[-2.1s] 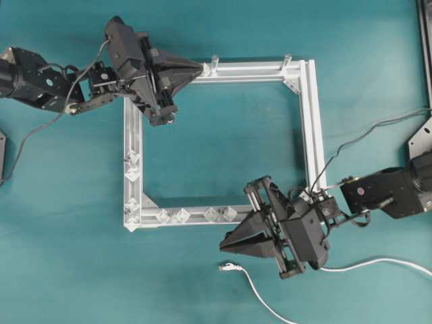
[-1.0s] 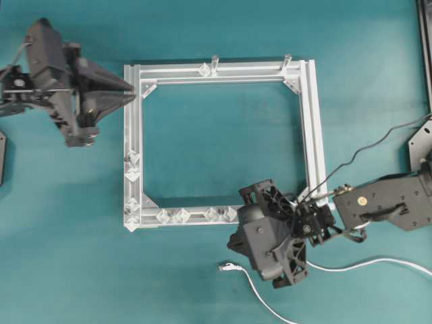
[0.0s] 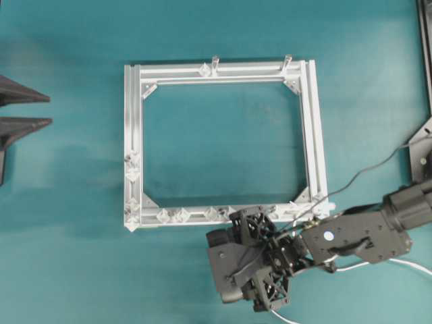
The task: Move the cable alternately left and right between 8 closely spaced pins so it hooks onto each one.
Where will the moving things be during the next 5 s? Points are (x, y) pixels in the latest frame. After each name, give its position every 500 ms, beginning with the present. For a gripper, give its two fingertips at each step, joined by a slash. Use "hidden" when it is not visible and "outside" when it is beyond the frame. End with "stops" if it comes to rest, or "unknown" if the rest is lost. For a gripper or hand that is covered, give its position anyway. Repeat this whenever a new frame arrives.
white cable: (331, 277) (331, 277) (331, 277) (332, 275) (333, 273) (335, 271) (335, 269) (335, 268) (334, 267) (334, 264) (333, 258)
robot's right gripper: (226, 289)/(220, 252) (228, 285)/(223, 250) (222, 274)/(221, 266) (234, 266)/(234, 258) (246, 259)/(249, 251) (269, 240)/(275, 234) (283, 213)/(291, 210) (288, 202)/(296, 199) (288, 198)/(295, 196) (284, 186)/(292, 184) (277, 154)/(284, 151)

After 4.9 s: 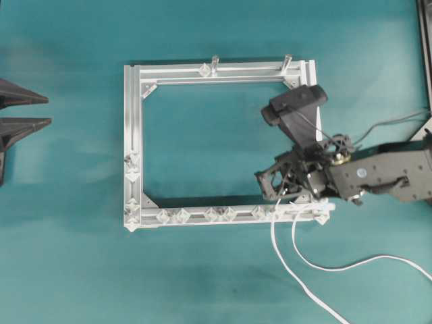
white cable: (333, 259) (333, 256) (338, 255) (339, 256) (339, 258) (339, 259) (339, 259) (340, 259) (345, 264) (343, 264) (338, 263)
robot's right gripper: (279, 160)/(286, 157) (252, 153)/(259, 150) (237, 168)/(244, 165) (235, 189)/(243, 186) (226, 217)/(234, 214) (227, 217)/(235, 214) (229, 216)/(237, 213) (229, 216)/(237, 213) (233, 239)/(241, 236) (224, 243)/(232, 240) (194, 243)/(201, 240)

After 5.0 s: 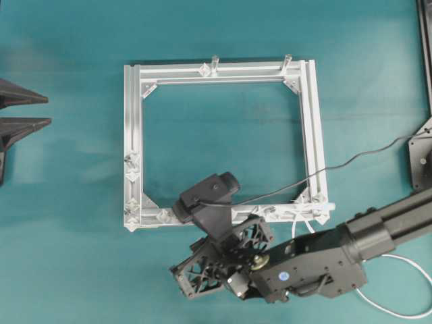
white cable: (338, 263) (336, 260) (335, 259) (335, 258) (335, 258) (335, 257) (333, 255) (328, 251) (324, 249) (316, 246) (308, 244)
robot's right gripper: (194, 243)/(202, 239) (187, 235)/(195, 231) (186, 215)/(194, 212) (185, 206)/(193, 204) (185, 205)/(193, 203) (186, 205)/(194, 202) (186, 184)/(193, 181) (179, 163)/(186, 160) (169, 161)/(177, 158) (156, 162)/(163, 159) (138, 160)/(146, 157)

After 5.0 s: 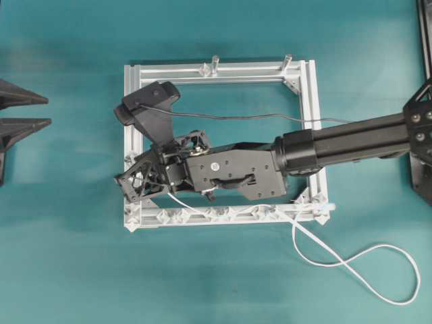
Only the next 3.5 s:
white cable: (308, 244) (309, 246) (311, 249) (311, 249) (310, 249) (308, 250) (299, 249) (291, 248)
robot's right gripper: (138, 160)/(146, 157) (134, 181)/(141, 178) (136, 205)/(144, 201) (136, 206)/(144, 203) (136, 206)/(144, 203) (135, 220)/(143, 216) (132, 238)/(140, 235) (111, 243)/(119, 240)

